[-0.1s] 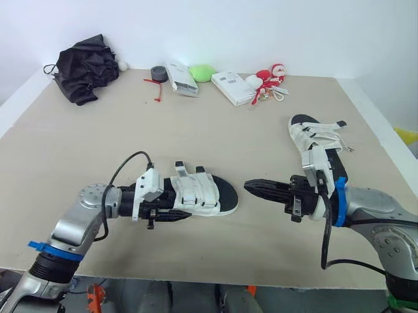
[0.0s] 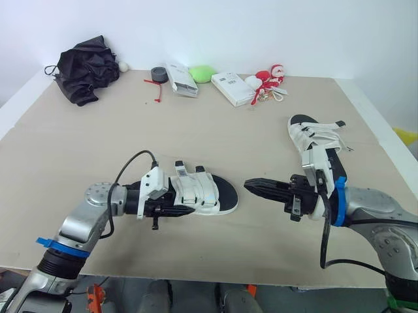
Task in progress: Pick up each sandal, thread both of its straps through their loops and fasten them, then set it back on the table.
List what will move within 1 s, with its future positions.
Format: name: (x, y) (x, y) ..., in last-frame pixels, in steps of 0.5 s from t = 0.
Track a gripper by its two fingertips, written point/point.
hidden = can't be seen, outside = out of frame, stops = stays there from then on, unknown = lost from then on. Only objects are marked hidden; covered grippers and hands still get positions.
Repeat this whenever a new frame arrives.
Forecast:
white and black strap sandal: (184, 193) (171, 170) (123, 143)
left gripper: (195, 210)/(193, 209) (191, 170)/(188, 168) (140, 134)/(137, 133)
right gripper: (244, 183)/(244, 186) (241, 181)/(241, 184) (223, 147)/(222, 150)

